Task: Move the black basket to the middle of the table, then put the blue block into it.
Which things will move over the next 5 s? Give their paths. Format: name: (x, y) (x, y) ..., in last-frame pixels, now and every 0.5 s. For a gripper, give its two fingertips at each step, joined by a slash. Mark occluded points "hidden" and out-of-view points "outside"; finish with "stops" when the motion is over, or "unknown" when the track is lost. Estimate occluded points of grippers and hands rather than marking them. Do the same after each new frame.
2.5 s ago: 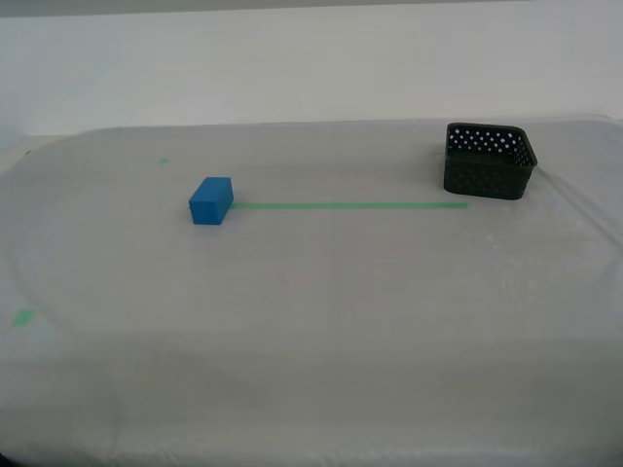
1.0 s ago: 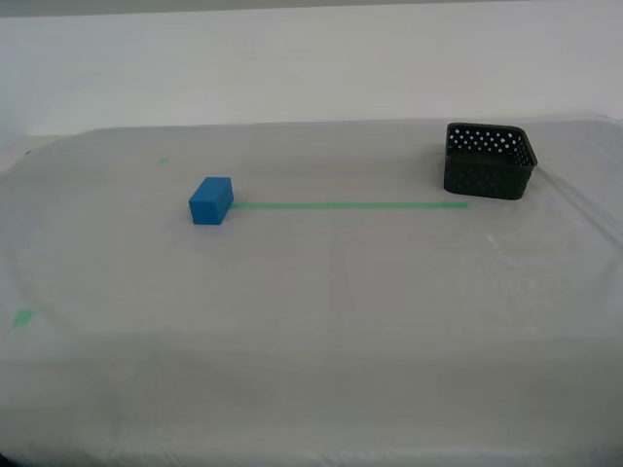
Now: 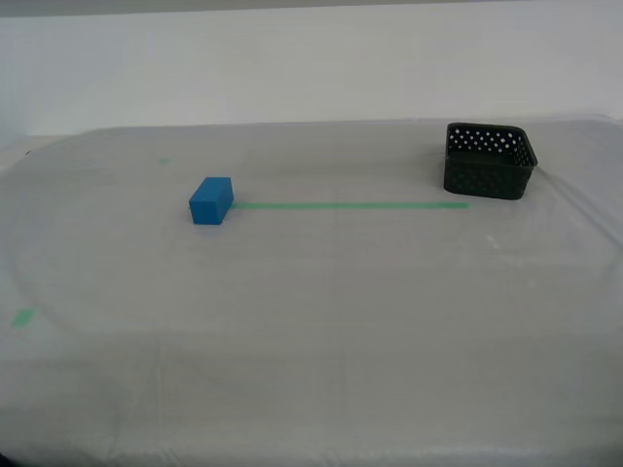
robot's right gripper: outside (605, 7)/(605, 7) (591, 23)/(591, 23) (572, 35)/(572, 35) (571, 36)/(571, 36) (571, 36)/(571, 36) (564, 34)/(564, 34) (563, 33)/(563, 33) (564, 31)/(564, 31) (562, 31)/(576, 33) (557, 27)/(591, 32)

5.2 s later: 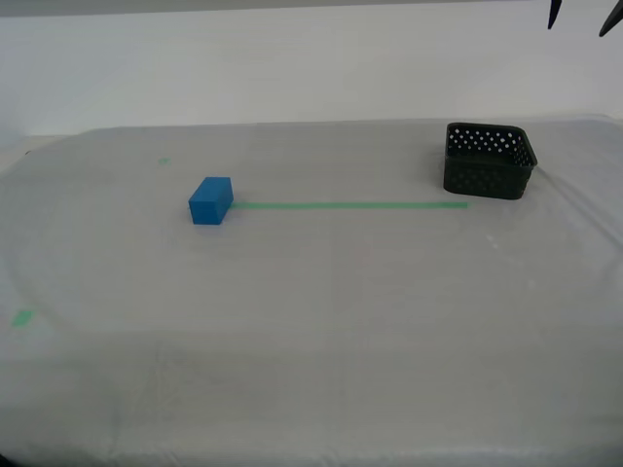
black perforated basket: (489, 161) (489, 161) (489, 161) (489, 161) (489, 161) (489, 161) (489, 161) (490, 161) (491, 160) (491, 158) (489, 143)
robot's right gripper: (550, 27)/(598, 33) (539, 44)/(605, 49) (524, 81)/(584, 88) (517, 119)/(572, 127) (510, 131)/(564, 137) (511, 128)/(564, 132) (503, 149)/(554, 152) (499, 166)/(550, 168) (513, 168)/(537, 169) (523, 167)/(524, 167) (525, 141)/(525, 141)

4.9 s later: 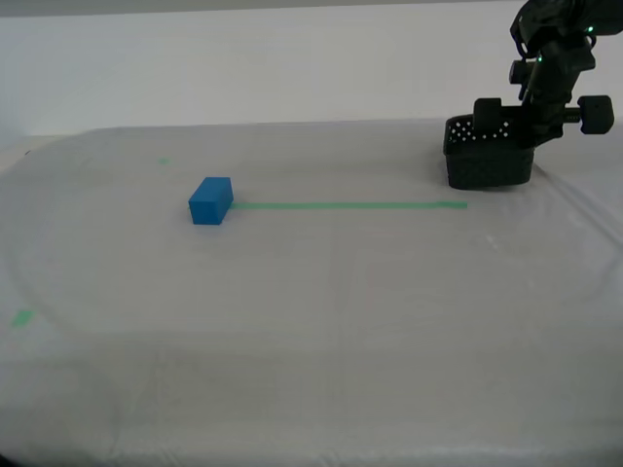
black perforated basket: (490, 150) (484, 110) (458, 97) (420, 101) (382, 105) (345, 110) (342, 132) (339, 155) (337, 173) (334, 190) (334, 196)
robot's right gripper: (524, 149)/(525, 149) (518, 107)/(519, 107) (493, 92)/(493, 92) (451, 88)/(451, 88) (403, 104)/(403, 104) (385, 109)/(385, 109) (383, 134)/(383, 134) (383, 152)/(384, 152) (376, 168)/(376, 168) (374, 184)/(374, 184) (373, 194)/(373, 194)

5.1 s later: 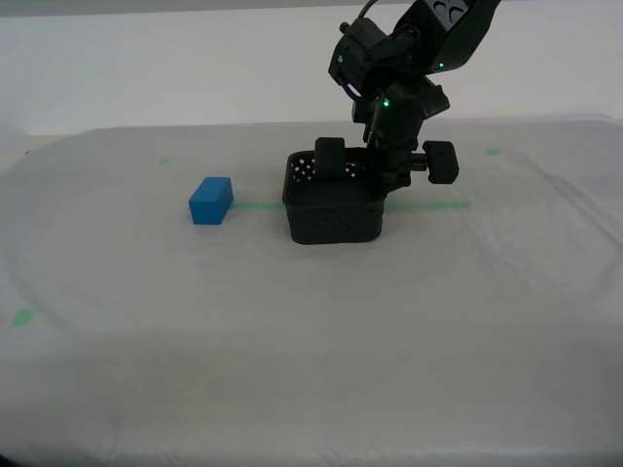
robot's right gripper: (373, 194)/(373, 194) (373, 195)/(374, 195) (376, 195)/(376, 195) (374, 196)/(387, 196) (359, 197)/(403, 193) (355, 197)/(406, 191) (359, 166)/(413, 161) (377, 130)/(436, 122) (416, 79)/(480, 72) (485, 67)/(554, 58) (517, 64)/(586, 58)

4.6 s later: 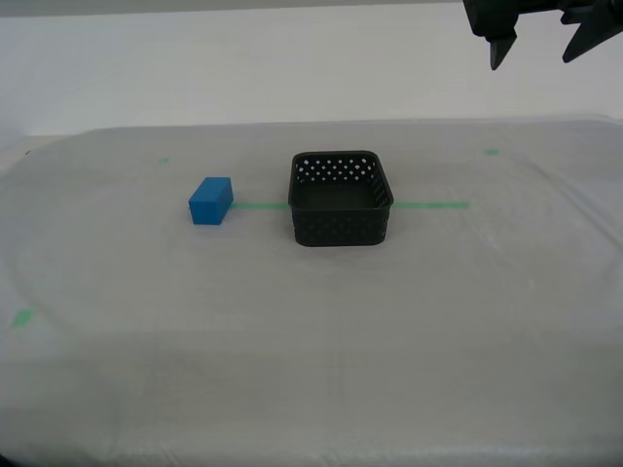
robot's right gripper: (495, 66)/(565, 57) (519, 66)/(589, 60) (526, 87)/(594, 85) stops

